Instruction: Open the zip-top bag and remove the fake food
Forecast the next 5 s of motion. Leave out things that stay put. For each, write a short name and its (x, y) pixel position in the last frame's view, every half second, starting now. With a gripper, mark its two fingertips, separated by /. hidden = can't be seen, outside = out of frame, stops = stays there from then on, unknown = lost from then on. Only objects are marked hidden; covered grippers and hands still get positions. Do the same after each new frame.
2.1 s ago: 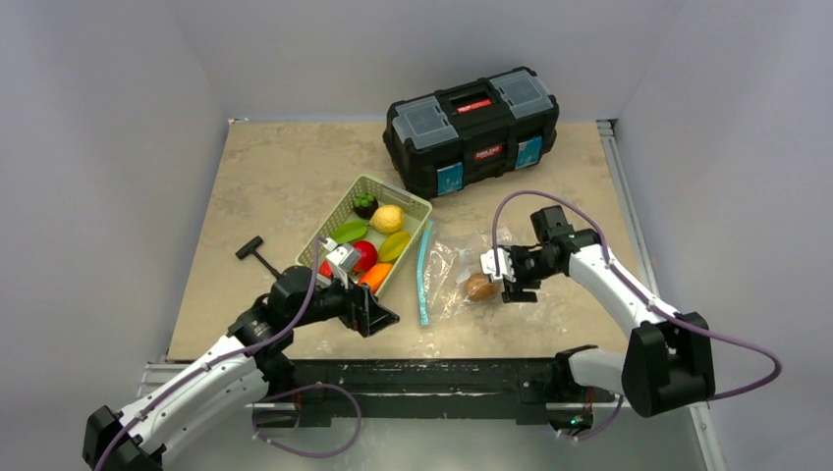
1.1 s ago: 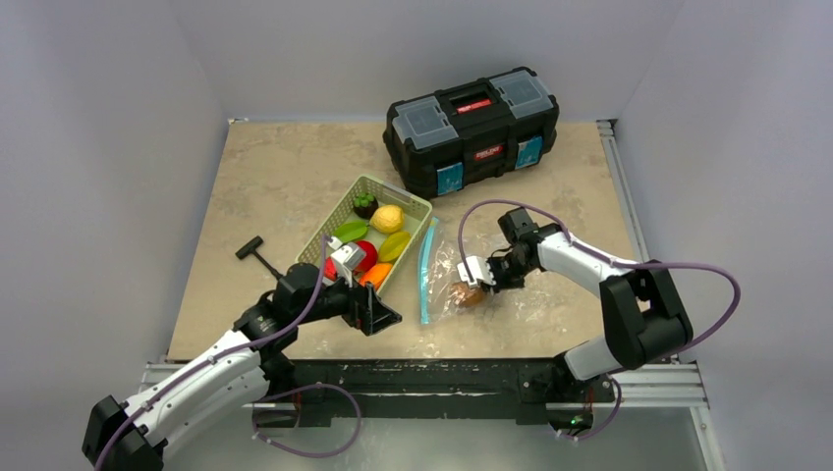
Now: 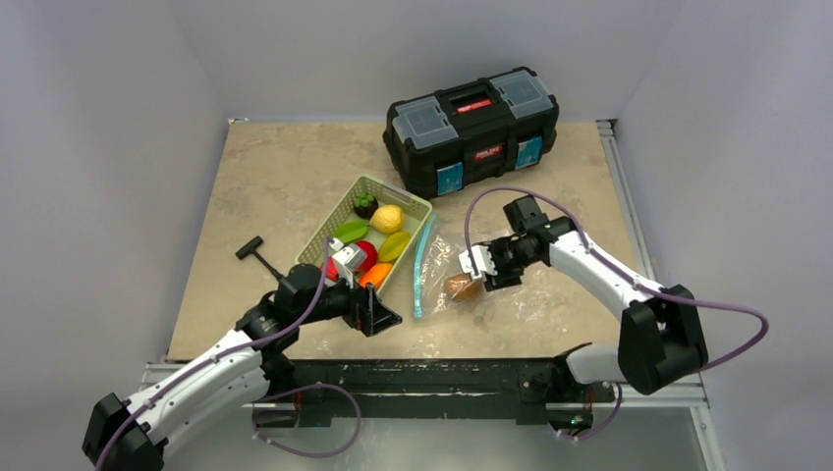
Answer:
clear zip-top bag with blue seal: (465, 269) (465, 269) (466, 270) (469, 274) (474, 279) (478, 282) stops
brown fake potato: (462, 286) (460, 286) (452, 288) (454, 293) (459, 300) (462, 304) (462, 304) (460, 303) (459, 302) (460, 300) (458, 307)
robot's left gripper: (383, 301)/(401, 318) (382, 302)/(401, 319) (382, 302)/(400, 319) (380, 304)/(399, 321) (382, 304)/(399, 322) (386, 306)/(403, 327) (385, 301)/(403, 324) (381, 297)/(401, 320) (384, 294)/(403, 320) (398, 310)/(410, 342) (406, 305)/(416, 339)
robot's right gripper: (490, 282)/(484, 264) (477, 293)/(469, 273) (473, 289)/(471, 284) (477, 291)/(477, 290) (490, 302)/(490, 301) (493, 310)/(486, 293) (487, 314)/(477, 288) (484, 312)/(474, 286) (481, 315)/(471, 292) stops

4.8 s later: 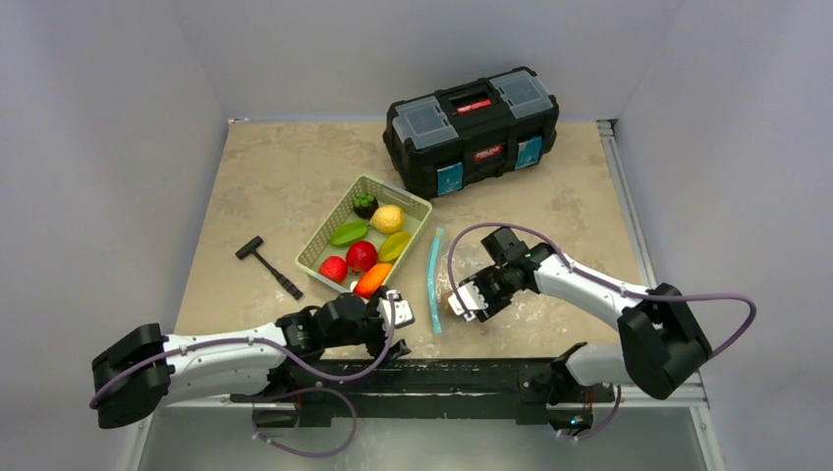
clear zip-top bag with blue seal: (475, 282) (470, 291) (469, 294) (469, 294) (470, 297) (468, 300) (468, 302) (470, 302) (469, 301) stops
brown fake potato: (462, 302) (454, 314) (450, 319) (450, 319) (454, 323) (453, 324) (454, 324) (455, 322) (453, 318) (444, 305) (435, 296)
robot's left gripper: (401, 315)/(411, 349) (413, 299)/(421, 329) (420, 300)/(427, 326) (424, 303)/(430, 327) (434, 303)/(440, 335) (439, 305)/(444, 340) (444, 303)/(451, 341) (449, 305)/(456, 339) (447, 310)/(452, 331) (437, 299)/(444, 320) (425, 290)/(435, 310)
robot's right gripper: (481, 306)/(473, 293) (479, 316)/(470, 304) (475, 318)/(468, 309) (475, 318)/(468, 310) (473, 320)/(468, 314) (468, 318)/(464, 311) (468, 317)/(465, 309) (469, 315)/(468, 312) (468, 313)/(467, 311) (463, 309)/(462, 307) (463, 308)/(462, 307)

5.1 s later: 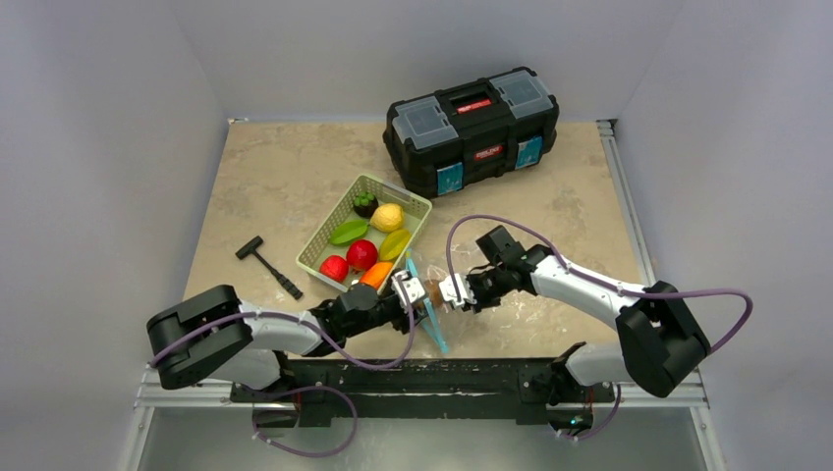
clear zip-top bag with blue seal: (463, 298) (469, 287) (478, 271) (488, 262) (495, 251) stops
brown fake potato: (432, 294) (420, 295) (411, 294) (400, 289) (390, 277) (383, 266) (378, 258) (373, 248) (368, 236) (366, 221) (367, 213)
robot's left gripper: (423, 288)/(433, 308) (415, 289)/(426, 309) (403, 290)/(415, 309) (391, 286)/(405, 303) (382, 278)/(397, 292) (372, 266)/(390, 278) (366, 260)/(384, 269) (362, 253)/(380, 260) (359, 240)/(377, 244) (357, 228)/(376, 229) (357, 216)/(376, 216)
robot's right gripper: (463, 308)/(462, 307) (469, 300)/(468, 299) (477, 289)/(477, 289) (482, 280)/(482, 280) (489, 270)/(489, 270) (495, 262)/(495, 262) (494, 267)/(498, 243) (490, 274)/(492, 245) stops

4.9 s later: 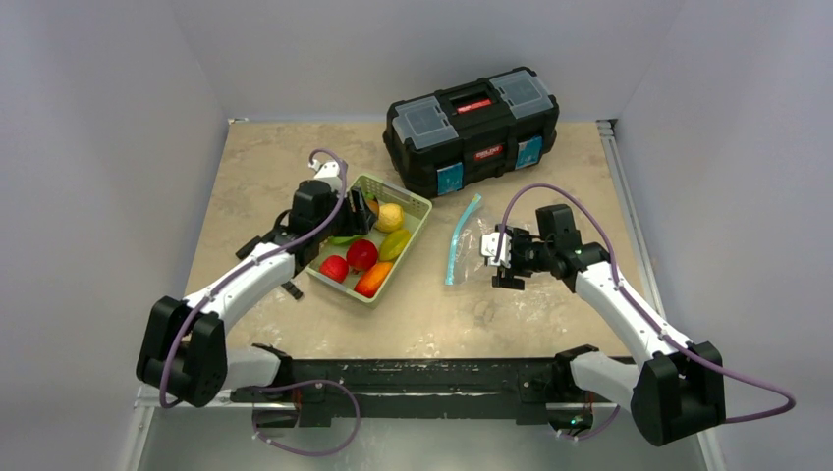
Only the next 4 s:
brown fake potato: (366, 211) (379, 229) stops
robot's left gripper: (357, 216)/(376, 216) (347, 219)/(380, 218) (335, 210)/(366, 215) (311, 235)/(345, 244) (284, 240)/(322, 251) (281, 247)/(319, 260) (278, 250)/(316, 264) stops
robot's right gripper: (491, 276)/(493, 247) (492, 277)/(493, 247) (494, 271)/(498, 238) (503, 220)/(530, 186) (525, 185)/(566, 160) stops

